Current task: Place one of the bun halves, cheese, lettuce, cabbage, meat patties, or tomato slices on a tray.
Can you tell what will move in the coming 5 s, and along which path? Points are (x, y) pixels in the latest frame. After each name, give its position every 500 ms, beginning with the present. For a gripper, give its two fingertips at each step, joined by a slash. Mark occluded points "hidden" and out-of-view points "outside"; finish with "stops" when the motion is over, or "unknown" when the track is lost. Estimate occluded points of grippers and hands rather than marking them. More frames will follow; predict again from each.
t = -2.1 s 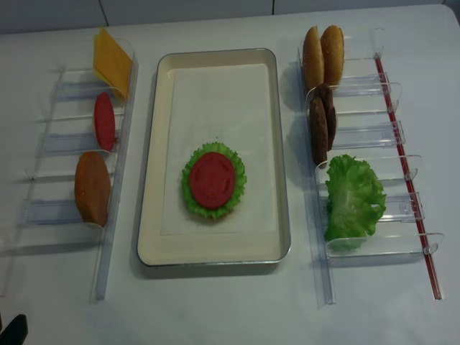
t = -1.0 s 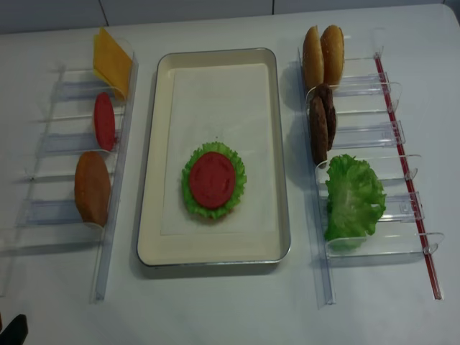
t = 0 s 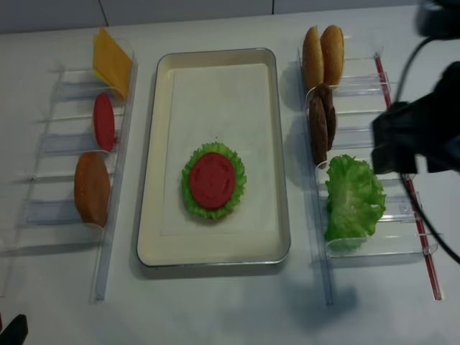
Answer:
brown meat patty: (318, 131) (318, 131) (318, 131) (318, 131) (318, 131) (319, 131) (320, 128) (319, 124) (310, 110) (286, 102) (232, 113)
right gripper: (379, 172)/(431, 170) (318, 131)/(362, 135) (296, 137)/(340, 132) (295, 145)/(337, 140) (304, 146)/(330, 145) (310, 145)/(325, 145) (311, 141)/(324, 141) (311, 134)/(322, 134) (305, 119)/(315, 119) (283, 111)/(293, 112) (231, 123)/(239, 127)

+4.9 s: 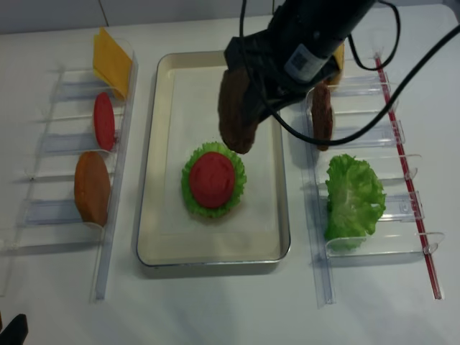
brown meat patty: (238, 110) (200, 129) (197, 145) (197, 156) (199, 160) (201, 170) (204, 172) (206, 172) (208, 172) stops
right gripper: (236, 121)/(244, 124) (205, 136)/(212, 141) (202, 149)/(208, 155) (202, 159)/(208, 165) (205, 163)/(211, 170) (206, 170)/(212, 178) (209, 173)/(215, 180) (211, 173)/(217, 180) (214, 172)/(220, 179) (216, 169)/(221, 175) (218, 171)/(228, 175)

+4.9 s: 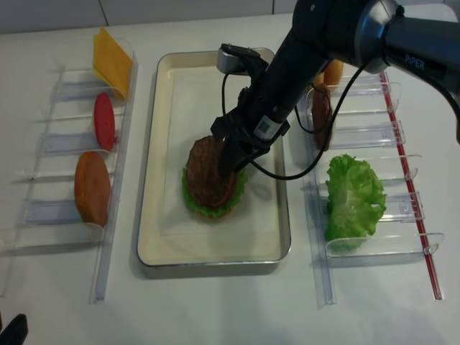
right gripper: (218, 170)/(224, 176) (220, 172)/(243, 169) (230, 146)/(256, 138) (264, 85)/(296, 73) (349, 103)/(380, 99) (436, 162)/(459, 169) outside outside outside outside outside

